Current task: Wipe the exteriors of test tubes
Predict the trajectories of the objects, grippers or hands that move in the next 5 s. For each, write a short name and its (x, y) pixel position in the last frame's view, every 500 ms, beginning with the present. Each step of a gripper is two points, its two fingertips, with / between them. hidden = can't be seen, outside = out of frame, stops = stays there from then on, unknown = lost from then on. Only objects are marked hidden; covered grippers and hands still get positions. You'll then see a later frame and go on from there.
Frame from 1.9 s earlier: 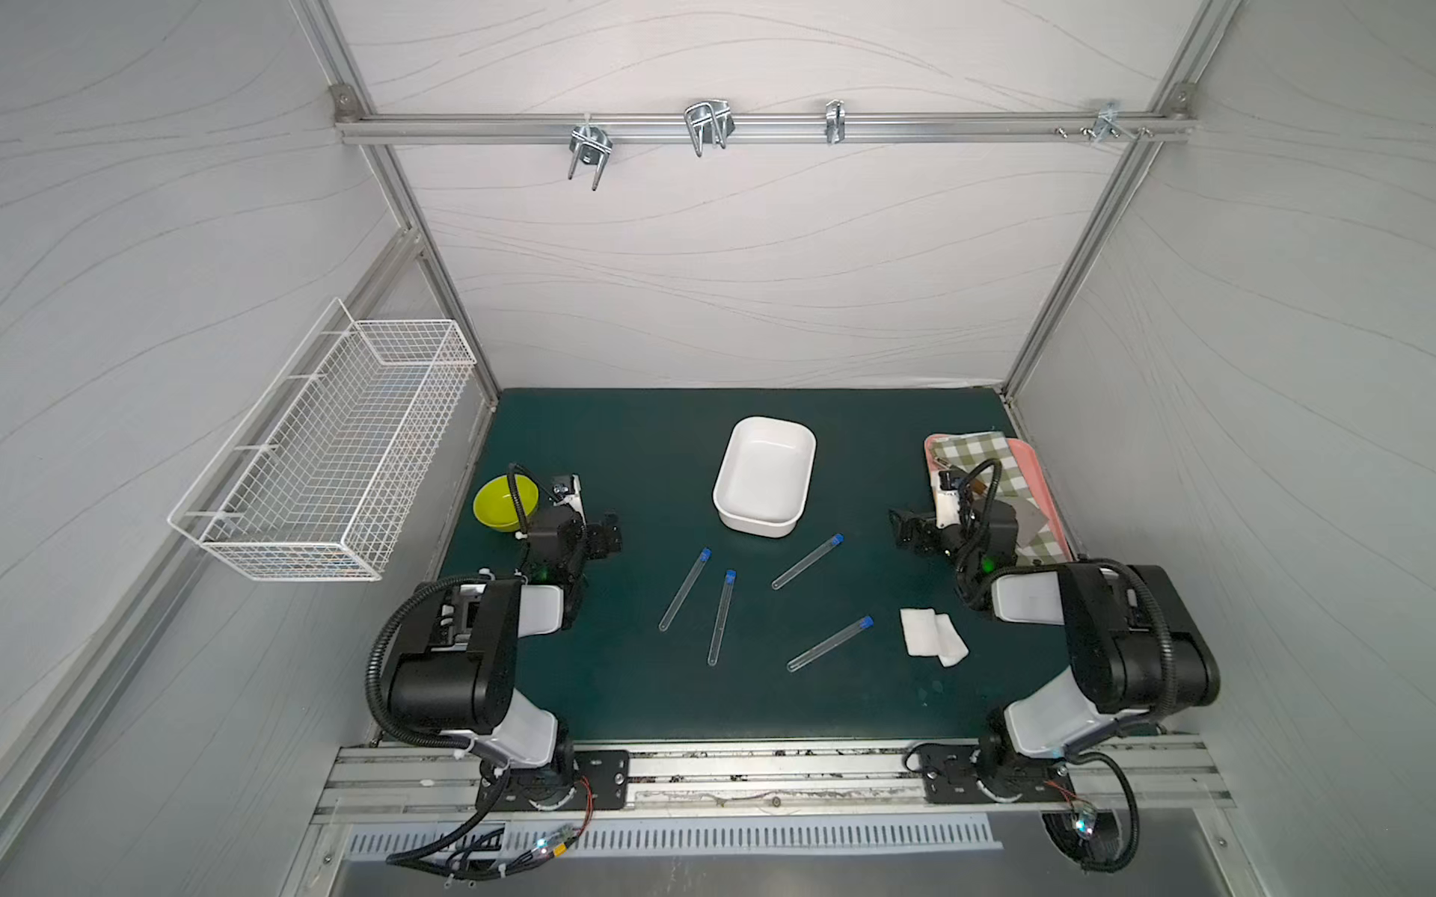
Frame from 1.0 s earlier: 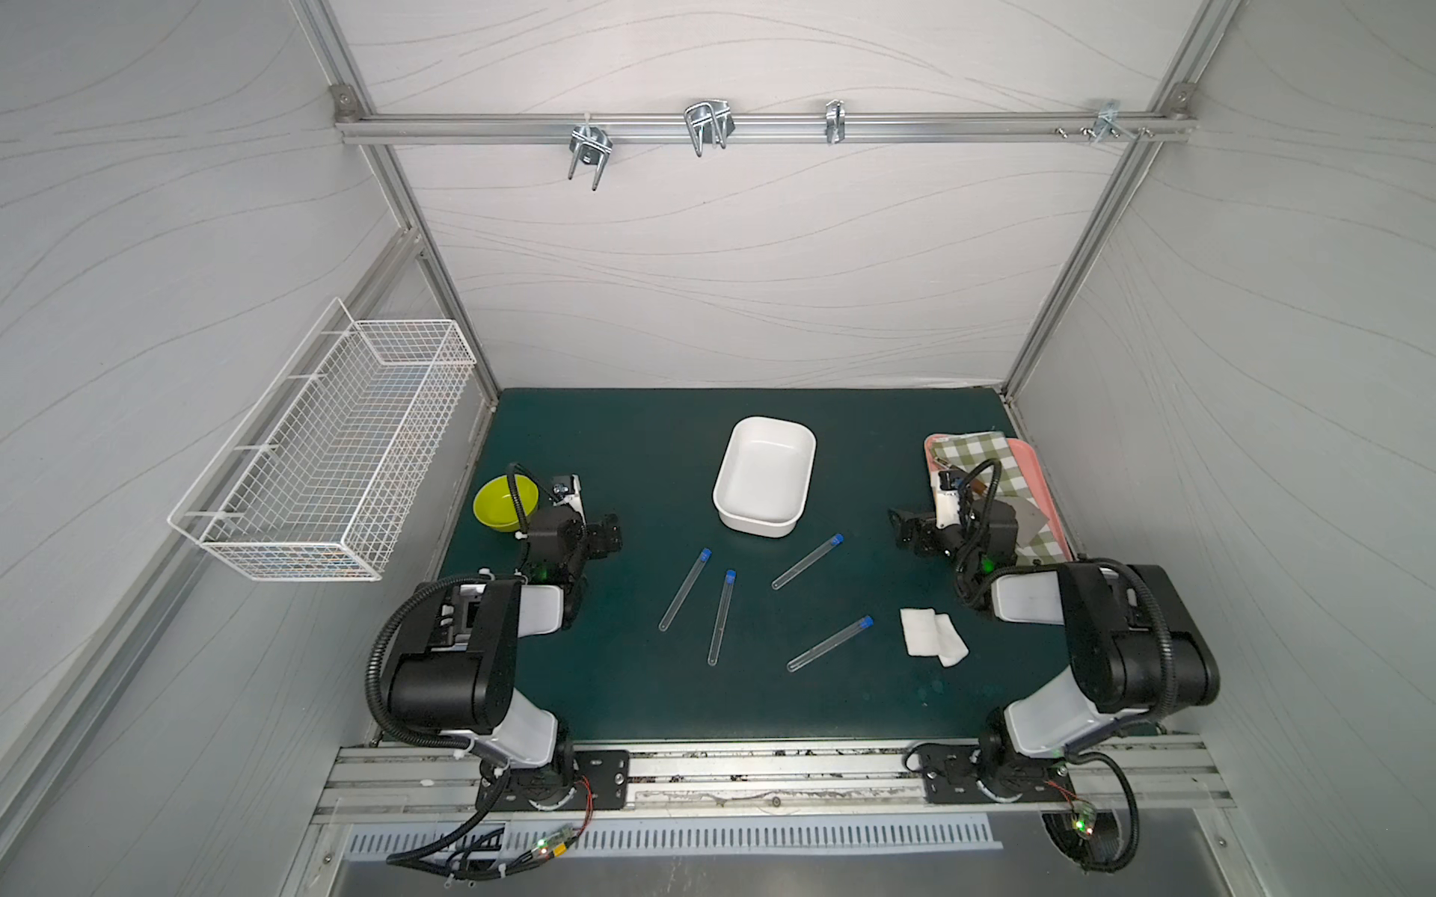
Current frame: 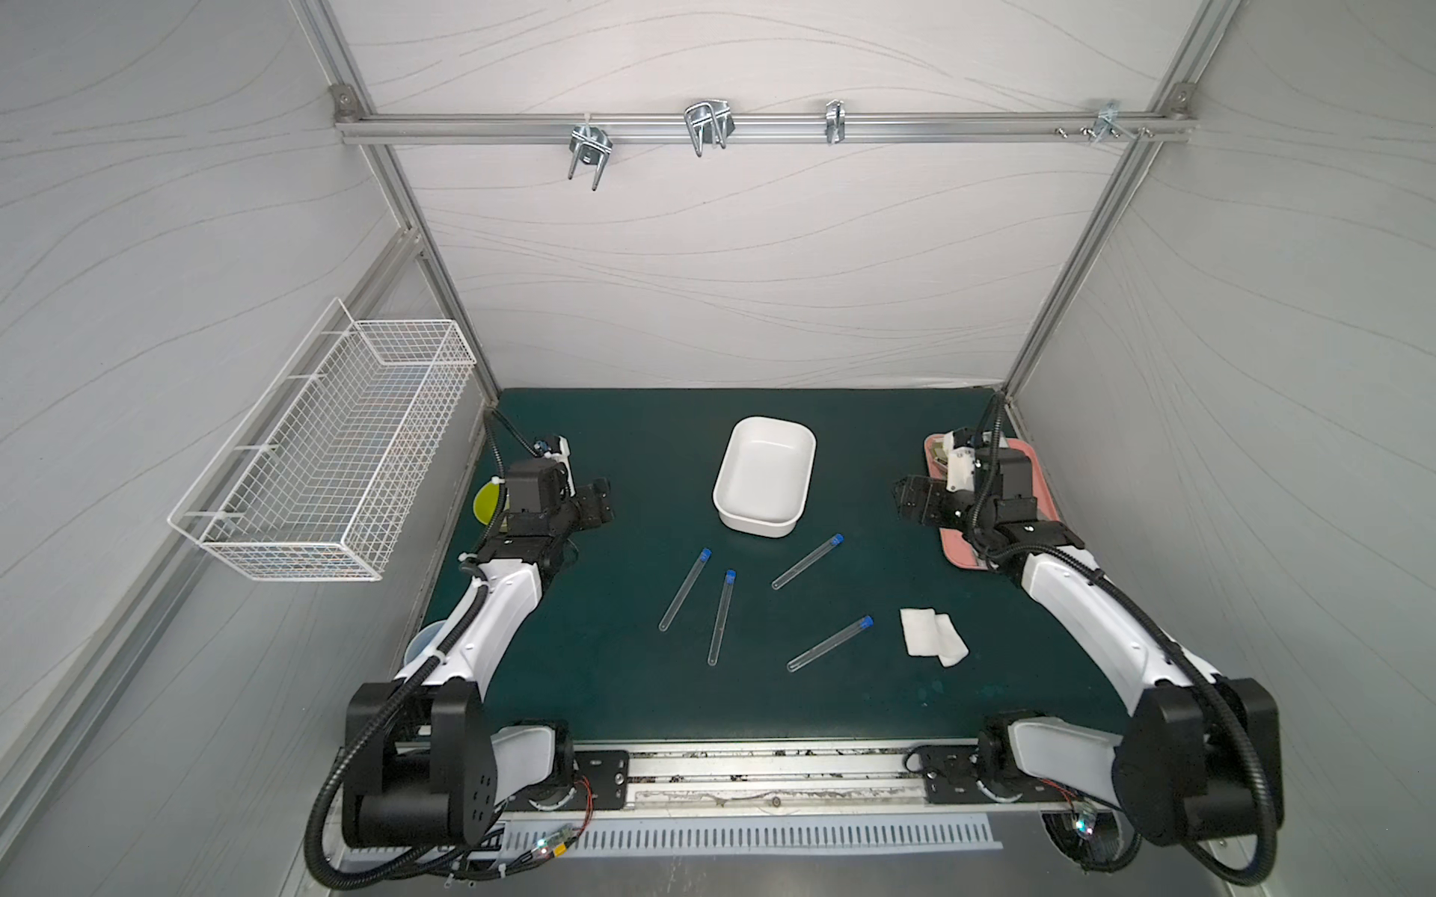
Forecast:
white wipe cloth: (931, 635) (931, 635) (931, 635) (931, 635) (933, 637) (926, 621) (919, 604) (914, 595) (911, 590) stops
left gripper: (608, 518)/(608, 484) (639, 547)/(637, 514) (687, 583)/(687, 549) (700, 599)/(702, 563) (709, 603)/(711, 567) (725, 613)/(731, 581) (742, 624)/(750, 594) (762, 623)/(774, 595) (772, 614)/(790, 590) (776, 605)/(788, 579) (776, 592)/(779, 579)
right gripper: (900, 514)/(895, 478) (915, 576)/(918, 552) (913, 630)/(920, 608) (909, 639)/(920, 623) (911, 635)/(918, 626) (913, 612)/(918, 603) (915, 590)/(918, 581) (915, 581)/(918, 572) stops

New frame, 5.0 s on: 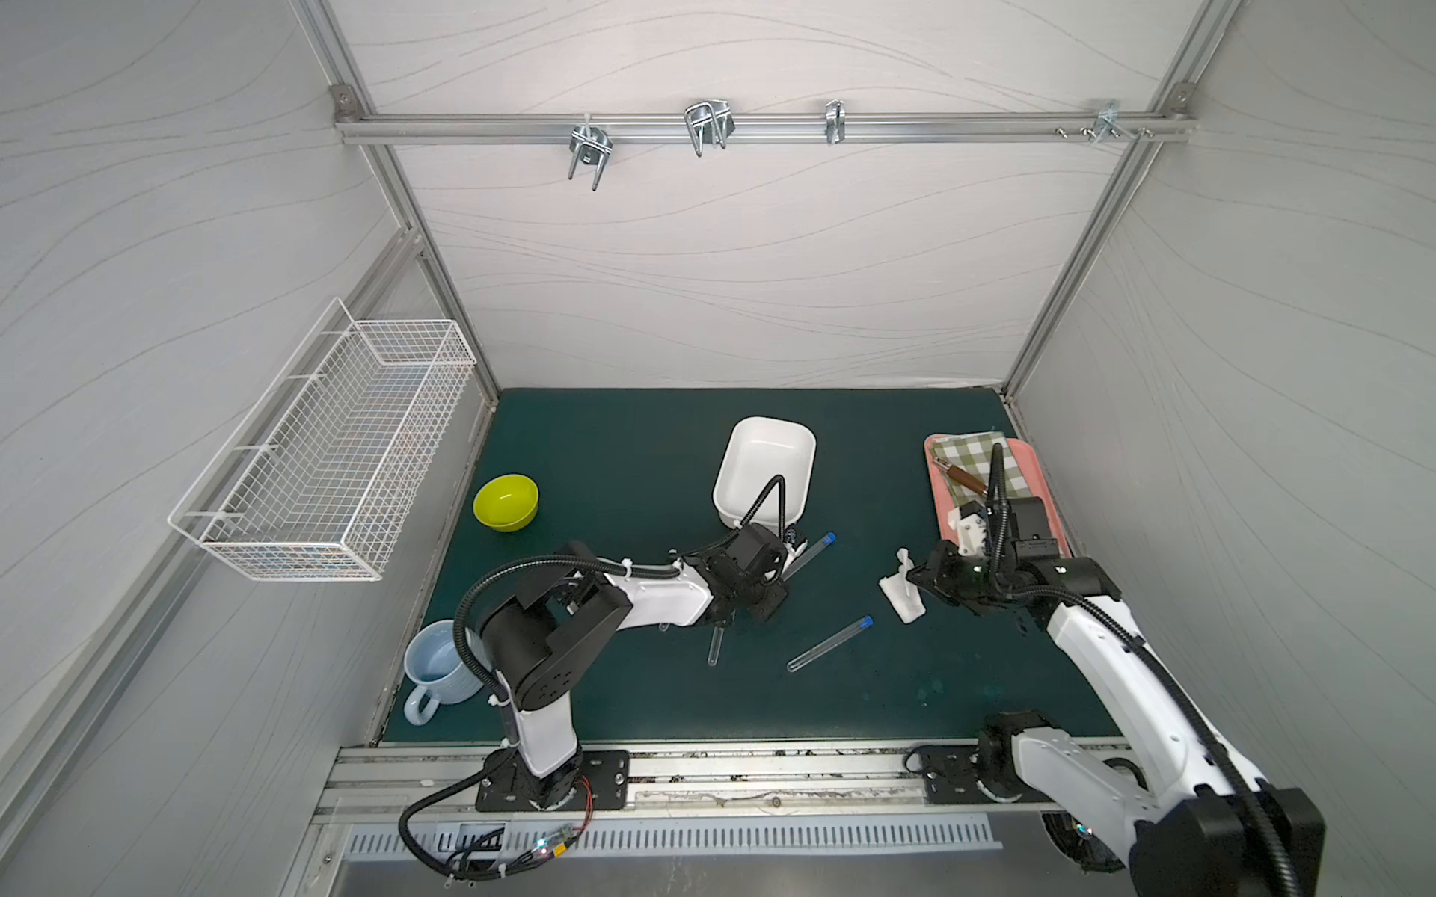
blue-capped test tube: (801, 561) (808, 558) (797, 588) (790, 580) (785, 573) (763, 559) (740, 546) (716, 539) (712, 539) (713, 542) (736, 555)
white wipe cloth: (902, 592) (886, 527) (801, 567) (812, 578) (801, 582) (790, 610) (780, 632) (777, 632) (774, 633) (776, 634) (787, 598)
left gripper: (776, 592)/(779, 579) (774, 588)/(772, 576) (767, 605)/(763, 597) (760, 596)/(756, 587) (755, 591)/(750, 582) (737, 584)/(731, 576) (718, 578)/(712, 571) (697, 575)/(691, 568) (693, 575)/(687, 568) (693, 578)/(687, 571) (714, 587)/(707, 580)
right gripper: (906, 581)/(909, 572) (891, 523)/(893, 514) (821, 563)/(823, 554) (822, 604)/(823, 589) (827, 622)/(823, 594) (832, 614)/(831, 593) (830, 615)/(830, 599) (795, 654)/(799, 632) (782, 650)/(786, 633) (788, 638)/(791, 627) (794, 581)/(796, 572)

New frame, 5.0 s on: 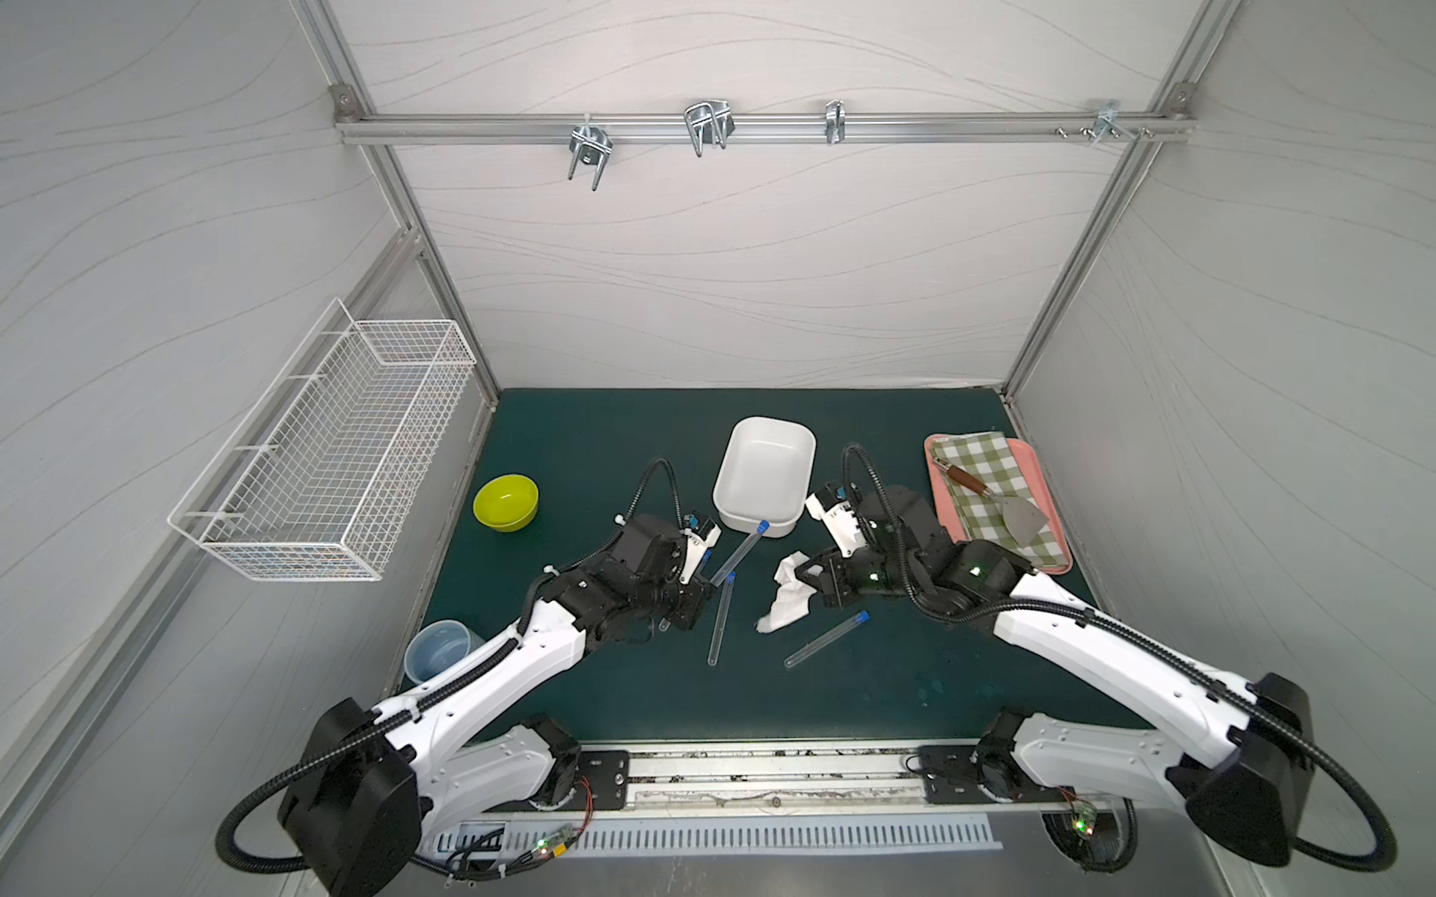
blue-capped test tube: (738, 556) (783, 585) (793, 595) (798, 586) (801, 574) (804, 566) (805, 563) (804, 565) (800, 575) stops
left gripper: (716, 588)/(709, 581) (761, 608)/(756, 599) (771, 614)/(764, 605) (772, 610)/(765, 601) (772, 604)/(765, 595) (773, 600)/(766, 591) (776, 599)/(769, 590) (780, 597)/(773, 588) (792, 590)/(786, 579) (811, 580)/(799, 566) (816, 576)/(800, 561)
right gripper: (794, 576)/(797, 567) (785, 561)/(788, 552) (781, 573)/(780, 560) (799, 568)/(796, 553) (821, 562)/(817, 545) (832, 553)/(829, 537) (832, 543)/(832, 531) (829, 541)/(829, 532) stops

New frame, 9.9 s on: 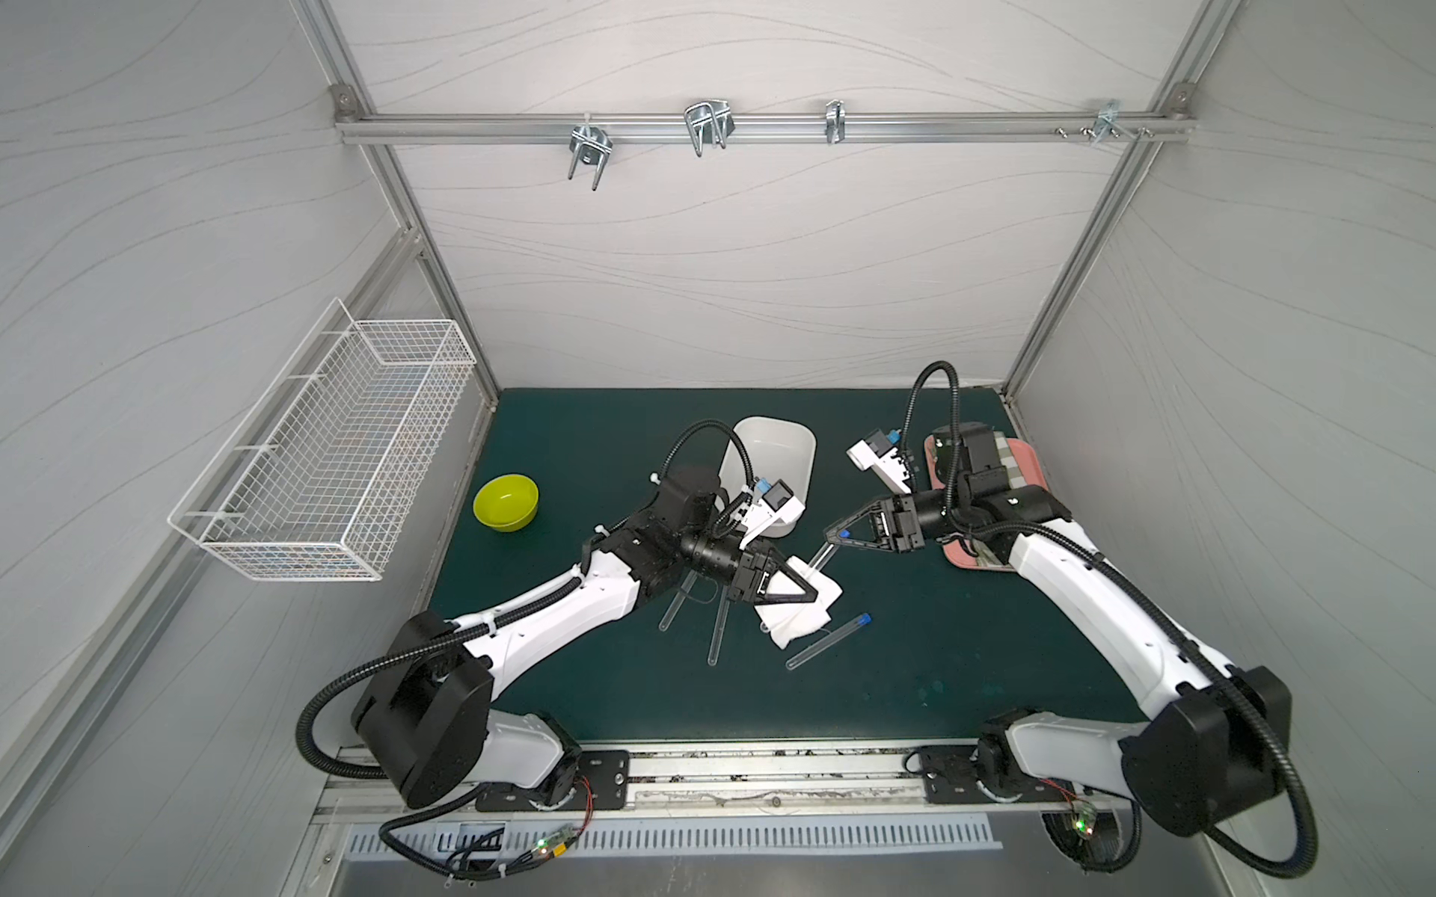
blue-capped test tube: (810, 574) (797, 588) (792, 576) (802, 534) (788, 545) (777, 554) (780, 555) (783, 556) (790, 553) (803, 544) (818, 536)
white wipe cloth: (799, 603) (794, 603) (785, 576) (774, 583) (779, 577) (783, 572) (782, 575) (781, 577) (780, 579) (777, 581) (758, 592)
left gripper: (817, 599)/(790, 570) (812, 601)/(785, 572) (803, 574)/(792, 558) (792, 578)/(783, 567) (799, 572)/(789, 561) (803, 568)/(794, 557) (802, 570)/(793, 559) (801, 573)/(793, 561) (800, 575)/(791, 563) (797, 576)/(788, 565) (780, 585)/(773, 576)
right gripper: (828, 540)/(826, 531) (819, 547)/(817, 538) (814, 543)/(814, 534) (829, 510)/(829, 501) (817, 522)/(817, 513) (808, 531)/(808, 523) (811, 531)/(811, 523) (813, 531)/(813, 523) (819, 528)/(818, 519) (830, 520)/(828, 511) (845, 509)/(843, 500)

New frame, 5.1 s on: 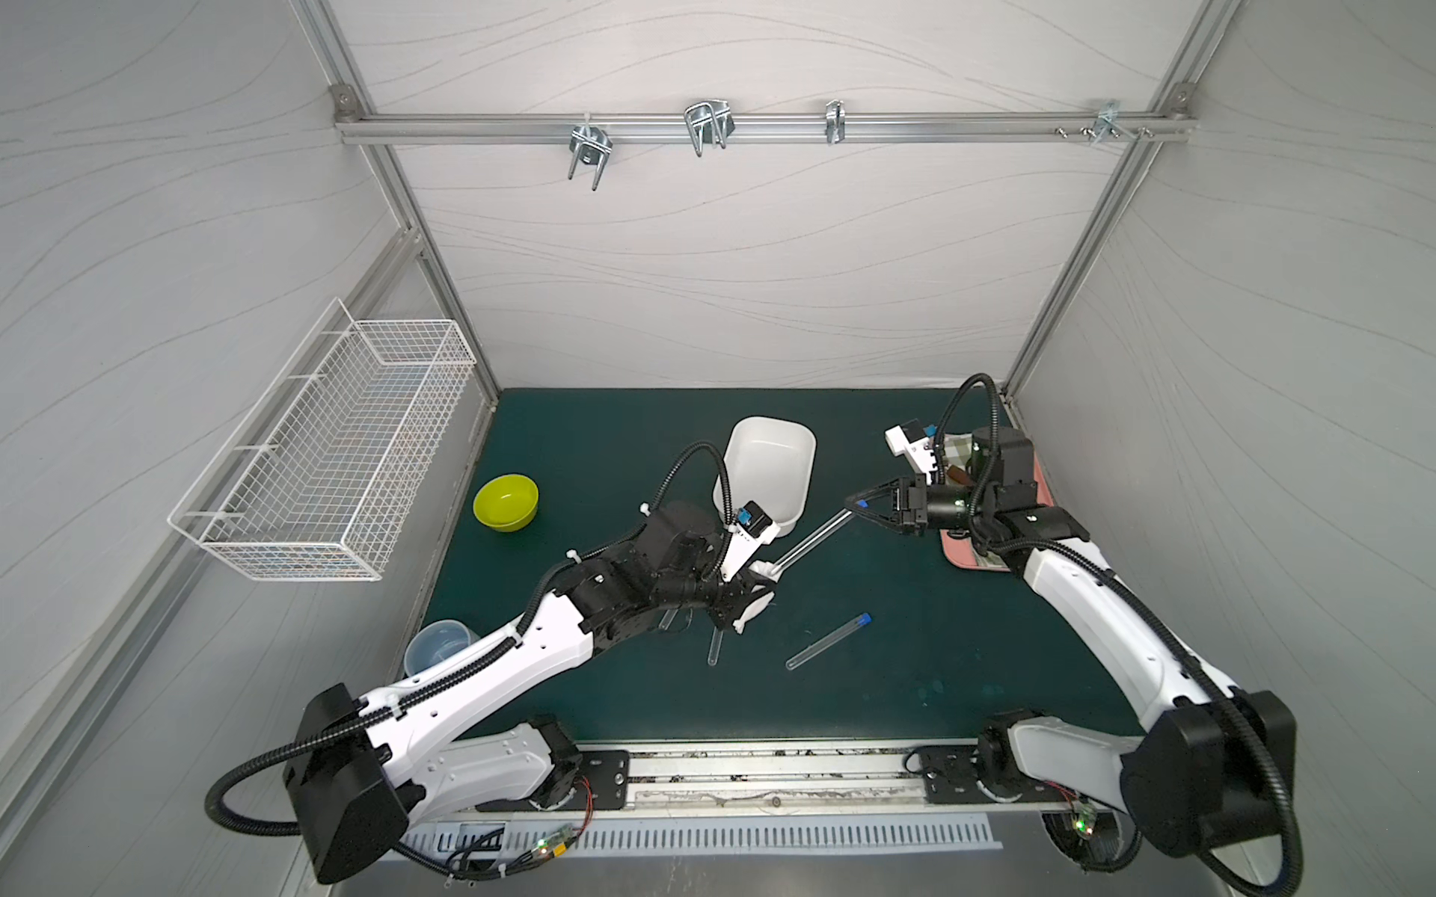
blue-capped test tube: (821, 534) (819, 531) (810, 507) (788, 481) (776, 472) (767, 475) stops
right gripper: (848, 507)/(846, 498) (848, 502)/(846, 493) (837, 476)/(835, 467) (810, 449)/(807, 442) (792, 444)/(790, 437) (783, 449)/(781, 442) (779, 460)/(774, 451) (784, 453)/(769, 438) (793, 432)/(777, 417) (803, 406)/(790, 392) (862, 533)/(850, 518)

